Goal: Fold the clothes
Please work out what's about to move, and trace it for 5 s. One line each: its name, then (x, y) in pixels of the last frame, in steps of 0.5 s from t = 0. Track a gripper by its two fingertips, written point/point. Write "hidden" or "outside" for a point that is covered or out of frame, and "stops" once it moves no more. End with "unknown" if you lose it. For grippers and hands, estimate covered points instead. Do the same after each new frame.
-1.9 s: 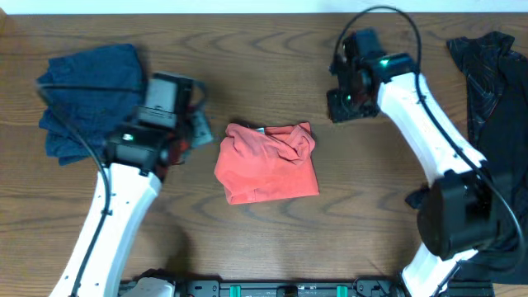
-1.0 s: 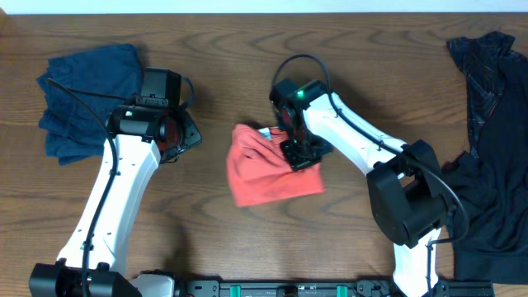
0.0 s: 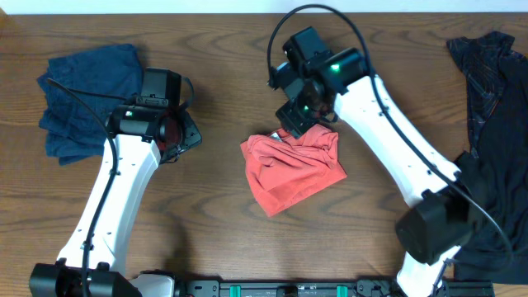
red shirt: (292, 167) (292, 167) (299, 164) (309, 160) (309, 161) (310, 162) (312, 159) (314, 155) (316, 152) (313, 151) (310, 151)
robot's left gripper: (175, 144)/(192, 135) (175, 144)/(192, 135) (175, 144)/(192, 135) (176, 144)/(194, 135) (184, 144)/(203, 136) (185, 144)/(203, 136) (185, 144)/(203, 136) (185, 144)/(203, 136) (194, 120)/(212, 114) (263, 124)/(280, 127) (263, 151)/(277, 152)
robot's right gripper: (284, 129)/(304, 114) (283, 153)/(284, 151) (346, 130)/(347, 129) (358, 162)/(366, 160) (333, 121)/(350, 114) (300, 146)/(313, 136) (308, 135)/(308, 135) (337, 98)/(347, 96) (348, 110)/(359, 109) (334, 152)/(342, 151) (337, 143)/(347, 142)

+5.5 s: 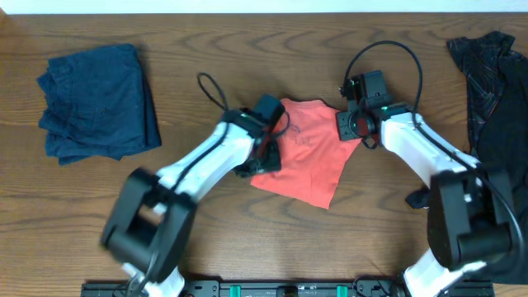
red shirt: (306, 151) (306, 151) (305, 151) (306, 152) (309, 155) (311, 157) (265, 144) (186, 121) (107, 98) (100, 94) (102, 94)
folded navy blue garment: (97, 103) (97, 103) (97, 103) (97, 103) (97, 103) (97, 103) (93, 107) (85, 114) (77, 122) (73, 123) (73, 123)
robot's left gripper: (259, 169)/(277, 166) (266, 118)/(289, 119) (265, 137)/(284, 138) (251, 117)/(281, 116) (264, 116)/(293, 116) (304, 126)/(305, 126) (230, 64)/(231, 64) (66, 75)/(67, 74) (42, 103)/(43, 101) (22, 129)/(30, 116) (49, 85)/(60, 75)
robot's right gripper: (340, 126)/(358, 123) (340, 128)/(353, 126) (336, 137)/(350, 136) (340, 126)/(360, 123) (352, 121)/(378, 117) (353, 124)/(378, 121) (354, 125)/(378, 122) (354, 127)/(379, 124) (354, 127)/(379, 124) stops

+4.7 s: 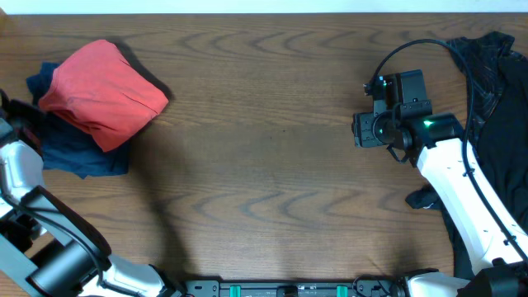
robot's left gripper: (19, 119)/(28, 105) (118, 82)/(133, 75) (190, 124)/(225, 125) (156, 139)/(199, 140) (124, 161)/(174, 159) (127, 170)/(175, 167) stops
robot's right gripper: (353, 127)/(379, 123) (346, 120)/(384, 117) (358, 107)/(398, 109) (381, 120)/(424, 128) (404, 124)/(453, 134) (403, 129)/(452, 139) (403, 128)/(452, 136) (407, 153)/(454, 160) (392, 163)/(438, 165) stops

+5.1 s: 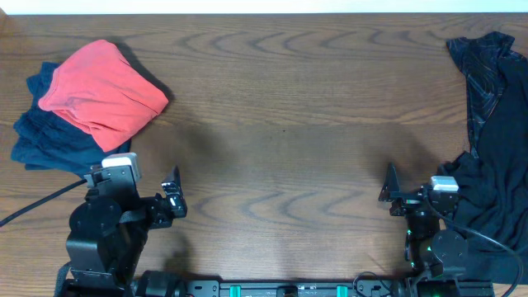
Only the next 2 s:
robot's left gripper: (127, 173)/(176, 171) (125, 189)/(171, 184) (136, 173)/(178, 170) stops

